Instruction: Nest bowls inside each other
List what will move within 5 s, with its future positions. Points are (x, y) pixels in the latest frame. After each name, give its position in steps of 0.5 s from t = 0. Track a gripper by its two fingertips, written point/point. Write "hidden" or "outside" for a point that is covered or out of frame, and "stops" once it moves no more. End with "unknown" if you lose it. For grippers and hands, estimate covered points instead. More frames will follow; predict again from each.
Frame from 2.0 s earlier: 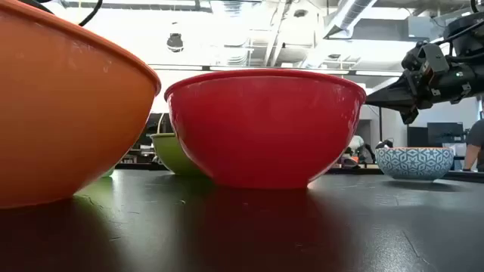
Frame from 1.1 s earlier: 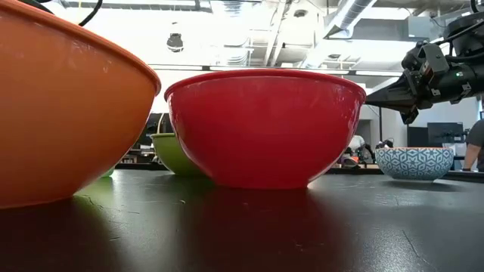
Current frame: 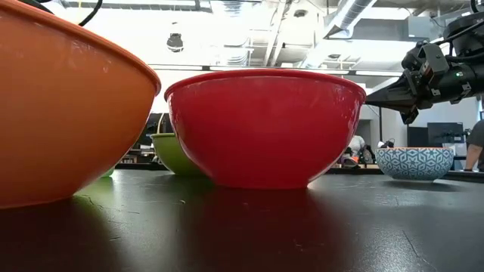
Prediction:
orange bowl: (59, 106) (59, 106) (59, 106) (59, 106) (59, 106) (59, 106) (63, 99) (81, 66) (99, 33) (144, 11) (242, 21)
right gripper: (362, 100)/(362, 104) (362, 100)/(362, 104) (364, 58)/(364, 61) outside outside outside (82, 97)/(102, 110) outside outside outside (261, 11)/(264, 13)

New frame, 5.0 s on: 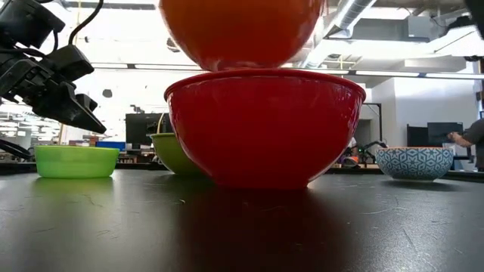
orange bowl: (242, 21) (256, 81) (257, 95) hidden hidden hidden hidden hidden hidden hidden hidden
olive green bowl: (189, 153) (189, 153) (189, 153) (189, 153) (189, 153) (189, 153) (189, 153) (189, 153) (188, 153) (189, 133) (190, 86)
right gripper: (261, 11)/(264, 13) (273, 74)/(276, 76) (275, 87)/(278, 89) (271, 106)/(278, 108) (260, 112)/(280, 116) (252, 94)/(270, 99) (236, 112)/(253, 120) (220, 130)/(235, 140) (217, 142)/(224, 147) (219, 125)/(223, 127) (217, 75)/(221, 77)

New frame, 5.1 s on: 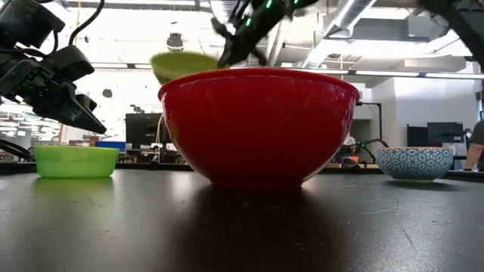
olive green bowl: (191, 76) (229, 26) (268, 45) (264, 104) hidden hidden hidden hidden hidden hidden hidden
right gripper: (217, 65)/(221, 67) (270, 17)/(273, 19) (291, 39)/(294, 41) (287, 88)/(290, 89) (290, 110)/(293, 112) (283, 110)/(300, 112) (290, 85)/(306, 88) (341, 62)/(351, 70) (461, 68)/(469, 73) outside outside

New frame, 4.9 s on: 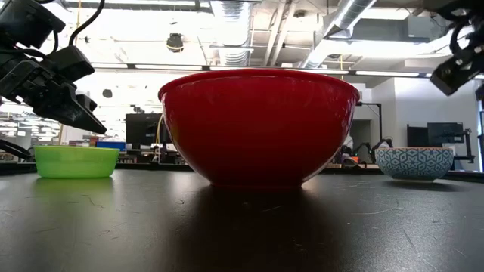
teal bowl: hidden hidden (454, 90) (344, 21) (270, 62) hidden hidden hidden hidden hidden hidden
right gripper: outside outside outside (381, 14)/(384, 15) (297, 79)/(301, 80) (289, 109)/(293, 110) (285, 110)/(295, 111) (278, 106)/(296, 108) (269, 93)/(289, 95) (267, 103)/(286, 104) (233, 89)/(251, 92)

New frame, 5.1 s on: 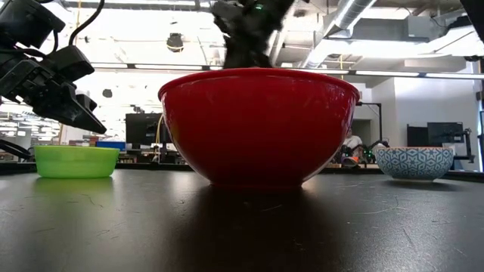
blue and white patterned bowl: (414, 163) (414, 163) (414, 163) (414, 163) (414, 163) (412, 162) (344, 81) (277, 33) hidden hidden hidden
right gripper: (225, 85)/(242, 88) (295, 98)/(311, 100) (366, 112)/(379, 112) (406, 143)/(420, 143) (415, 160)/(426, 161) (418, 161)/(422, 162) (355, 85)/(358, 86) (296, 41)/(299, 42) (289, 70)/(292, 71) (282, 99)/(286, 101) (276, 123)/(281, 125)

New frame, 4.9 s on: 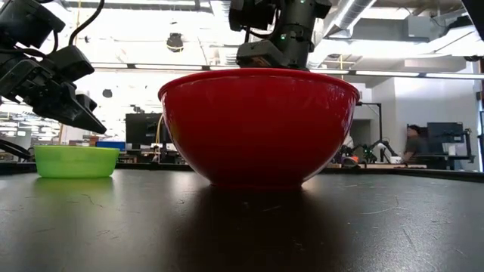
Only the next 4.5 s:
small lime green bowl: (76, 162) (76, 162) (76, 162) (76, 162) (76, 162) (76, 162) (78, 160) (81, 155) (84, 151) (111, 155)
right gripper: (277, 122)/(281, 124) (271, 127)/(285, 130) (265, 98)/(284, 101) (174, 65)/(185, 74) (138, 113)/(153, 121) (118, 139)/(128, 146) (112, 143)/(125, 150) (113, 147)/(123, 152) (115, 150)/(121, 155) (136, 150)/(140, 152)

